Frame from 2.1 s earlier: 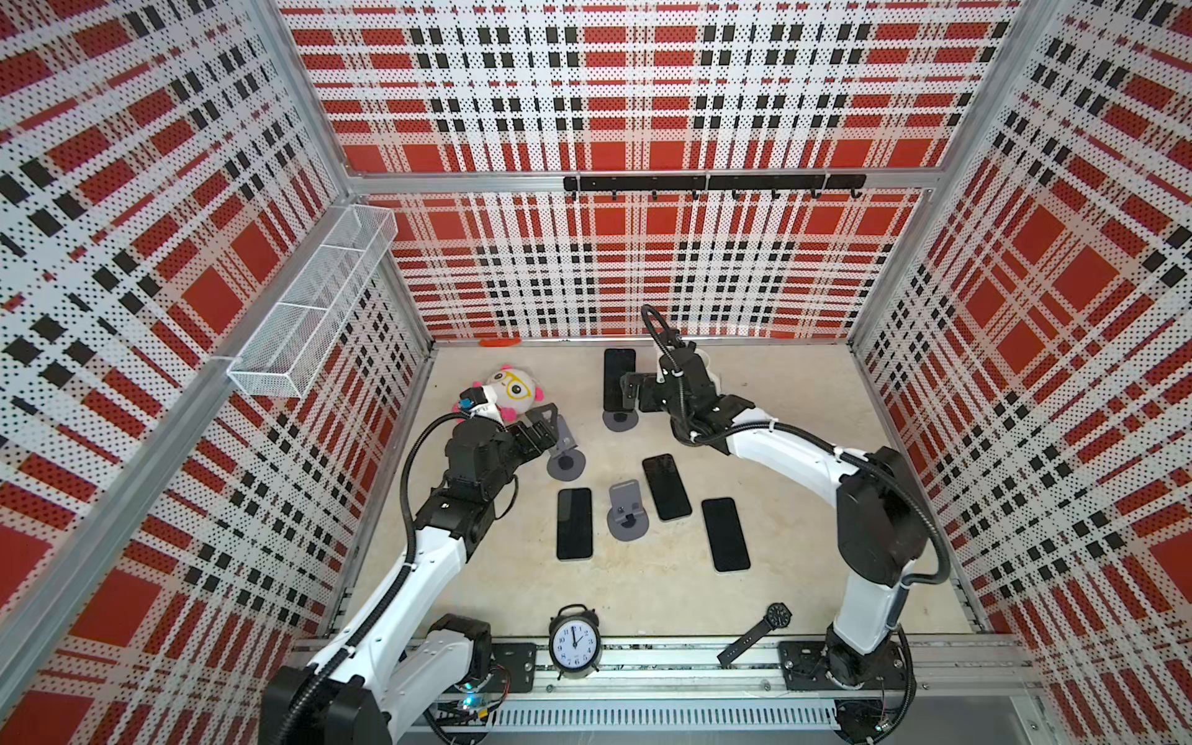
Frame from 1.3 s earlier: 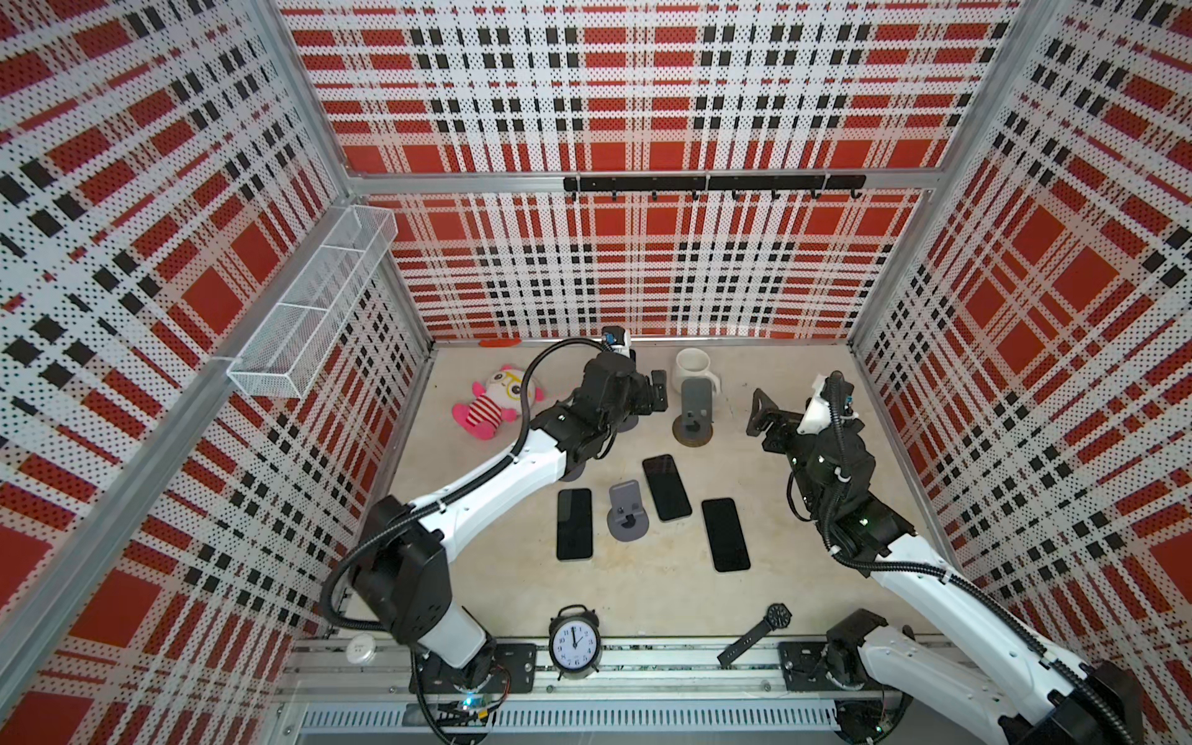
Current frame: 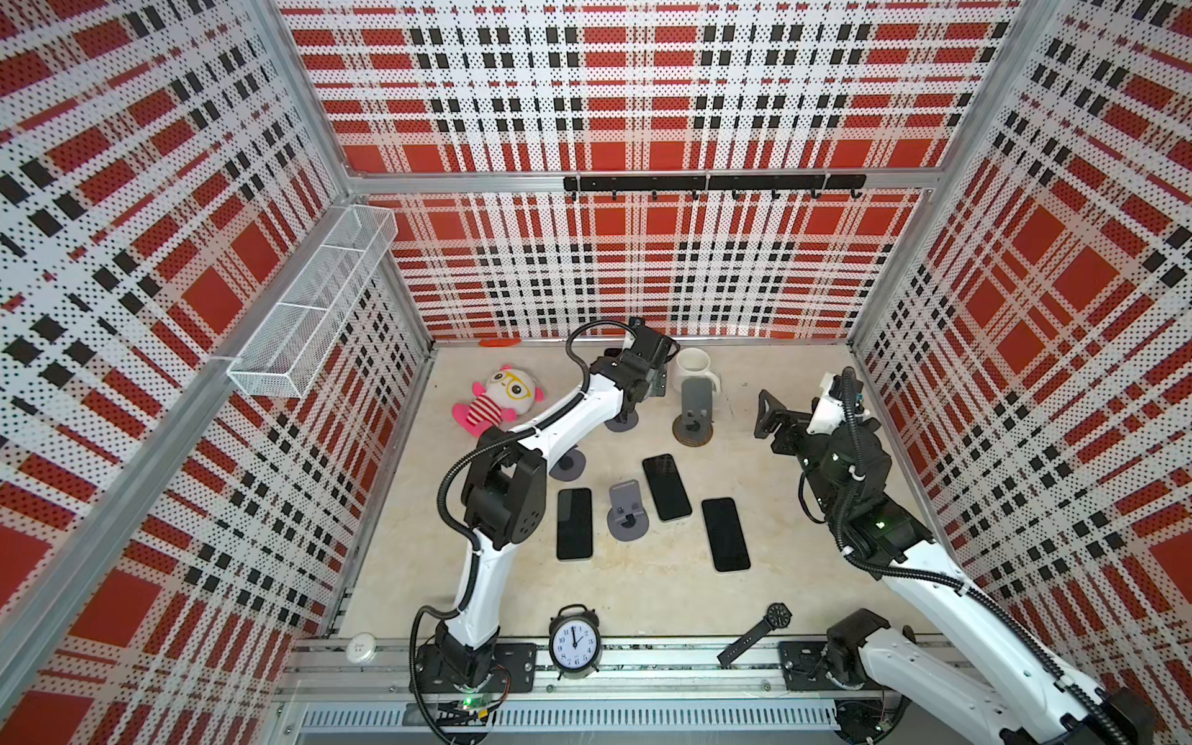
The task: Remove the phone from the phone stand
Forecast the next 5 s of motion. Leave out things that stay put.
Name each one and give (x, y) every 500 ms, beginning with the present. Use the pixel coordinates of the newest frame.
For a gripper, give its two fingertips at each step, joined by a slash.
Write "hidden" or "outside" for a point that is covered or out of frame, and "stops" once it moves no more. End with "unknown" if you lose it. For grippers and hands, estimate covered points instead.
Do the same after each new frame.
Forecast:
robot's left gripper: (607, 370)/(651, 373) (598, 367)/(641, 372) (596, 364)/(639, 365) (597, 358)/(639, 358) (601, 362)/(642, 362) (604, 366)/(645, 366) (606, 367)/(641, 366) (607, 367)/(639, 366) (606, 369)/(638, 368) (604, 368)/(637, 367) (600, 356)/(634, 355)

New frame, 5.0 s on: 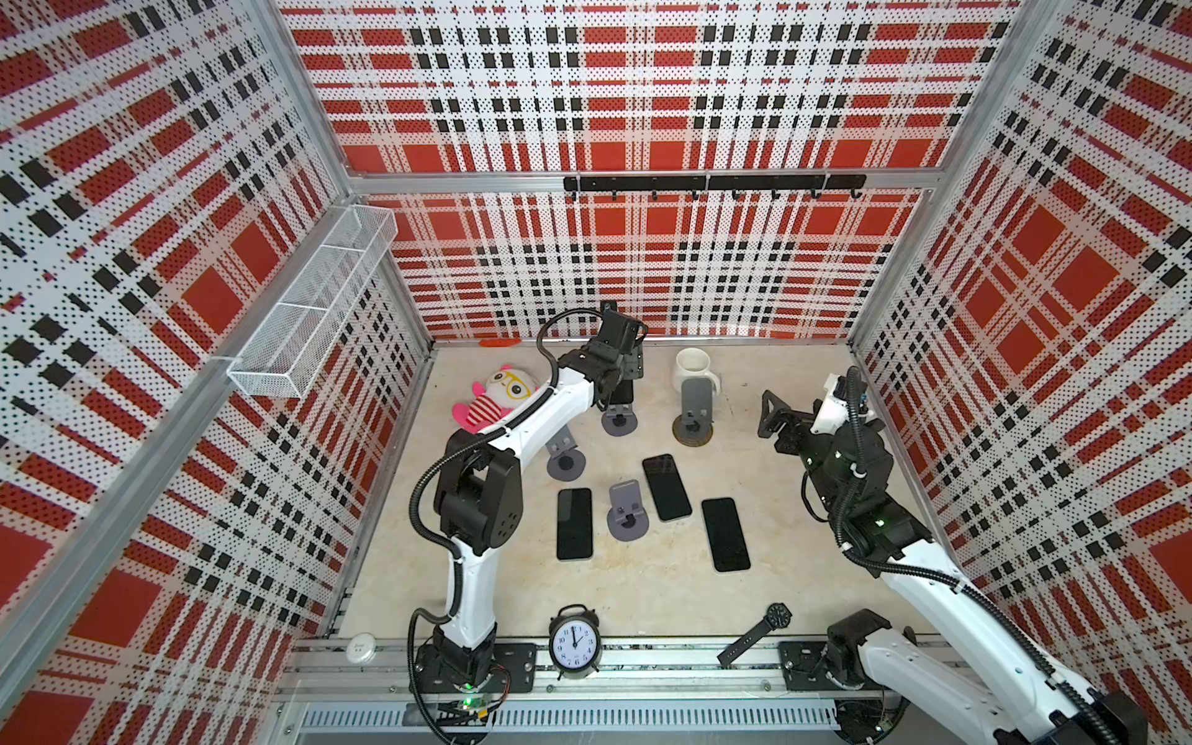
black smartphone: (617, 374) (603, 393) (575, 430) (544, 501) (530, 485) (520, 495) (520, 511) stops
robot's left gripper: (601, 356)/(635, 355) (581, 373)/(617, 369) (551, 411)/(589, 406) (521, 477)/(559, 473) (509, 466)/(547, 460) (497, 477)/(533, 471) (500, 500)/(534, 489) stops
robot's right gripper: (766, 393)/(814, 403) (757, 394)/(803, 404) (759, 401)/(804, 412) (767, 398)/(814, 409) (773, 396)/(820, 407) (781, 397)/(830, 409) (780, 397)/(830, 409) (781, 397)/(831, 409) stops

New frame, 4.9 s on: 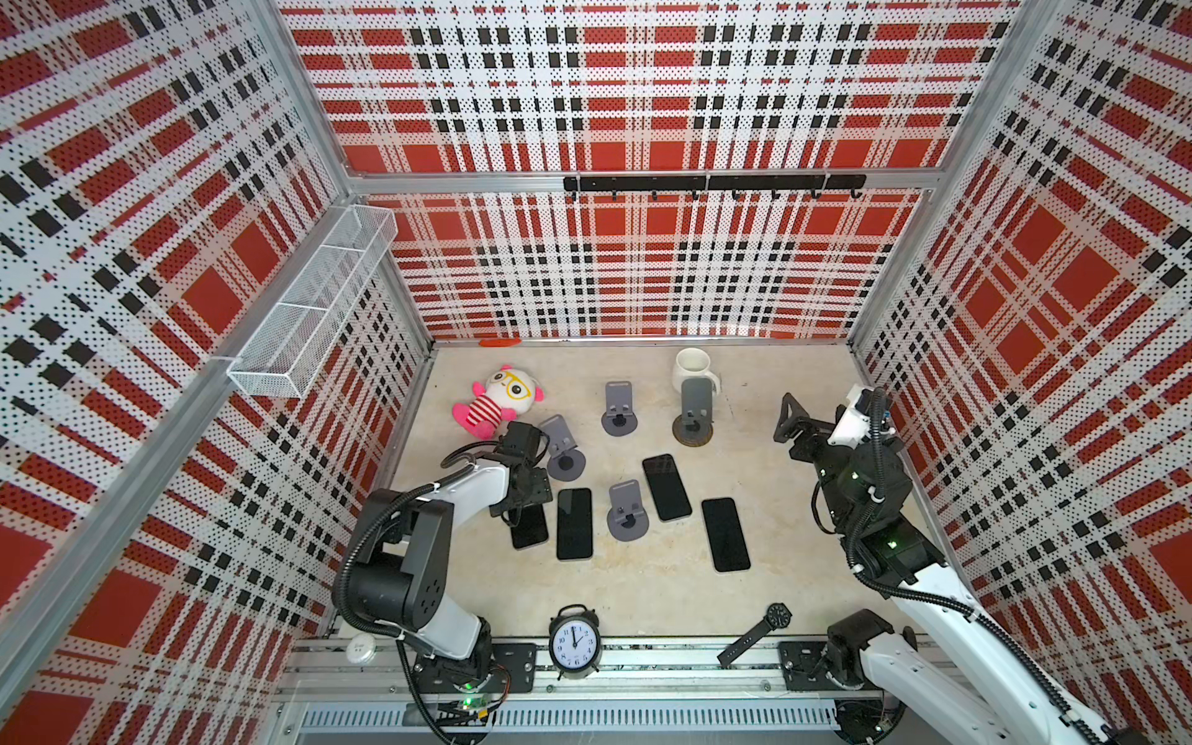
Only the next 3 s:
robot's left gripper: (506, 504)/(541, 493) (495, 459)/(539, 443) (475, 425)/(519, 403) (455, 451)/(502, 437) (456, 439)/(503, 430) stops
robot's right gripper: (787, 396)/(838, 408) (779, 399)/(828, 412) (770, 410)/(820, 423) (813, 429)/(866, 447) (791, 444)/(840, 453) (781, 432)/(829, 435) (785, 432)/(833, 437)

